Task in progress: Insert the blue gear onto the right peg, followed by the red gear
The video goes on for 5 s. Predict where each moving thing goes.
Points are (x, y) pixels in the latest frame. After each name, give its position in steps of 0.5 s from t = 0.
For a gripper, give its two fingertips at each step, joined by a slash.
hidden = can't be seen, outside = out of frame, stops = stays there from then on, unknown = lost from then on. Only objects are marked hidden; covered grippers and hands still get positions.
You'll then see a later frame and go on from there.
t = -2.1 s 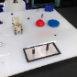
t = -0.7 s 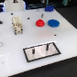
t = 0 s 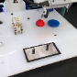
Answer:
blue gear: (54, 23) (54, 23) (54, 23) (55, 23) (57, 21) (58, 18) (56, 19) (54, 23) (52, 32) (52, 41) (52, 43)
gripper: (43, 18)/(60, 17) (43, 26)/(59, 25) (46, 28)/(61, 27) (46, 28)/(60, 27) (49, 26)/(60, 25) (48, 21)/(60, 20) (46, 21)/(59, 19) (42, 24)/(58, 23) (37, 35)/(54, 33) (39, 48)/(56, 46) (39, 50)/(56, 47)

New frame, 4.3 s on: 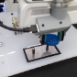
blue gear: (52, 40) (52, 42) (51, 44) (51, 45) (50, 44) (49, 45) (49, 44) (48, 46) (48, 48) (48, 49) (48, 49)
gripper: (38, 44)/(55, 42) (39, 51)/(57, 49) (38, 49)/(56, 46) (37, 50)/(54, 48) (35, 48)/(53, 46) (34, 50)/(51, 48) (34, 48)/(51, 46) (34, 54)/(51, 51) (34, 57)/(50, 55) (33, 47)/(58, 44) (30, 35)/(53, 33)

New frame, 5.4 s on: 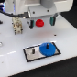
red gear: (40, 23) (40, 23) (40, 23) (40, 23) (40, 23) (41, 22) (43, 22) (45, 24) (49, 30) (53, 36) (53, 40)
gripper: (26, 28)/(47, 26) (24, 26)/(43, 24) (27, 26)/(45, 24) (28, 29)/(44, 27) (28, 28)/(44, 27) (33, 27)/(40, 26) (34, 25)/(43, 24) (35, 27)/(45, 26) (39, 34)/(51, 32) (42, 40)/(54, 39) (41, 49)/(53, 47)

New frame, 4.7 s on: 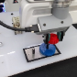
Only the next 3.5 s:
red gear: (53, 39) (52, 41) (52, 42) (51, 44) (50, 45) (48, 45) (48, 48) (48, 47)
gripper: (42, 44)/(54, 42) (41, 49)/(53, 48) (40, 48)/(52, 47) (39, 49)/(51, 48) (38, 48)/(50, 47) (36, 51)/(48, 49) (36, 54)/(47, 52) (35, 52)/(51, 50)

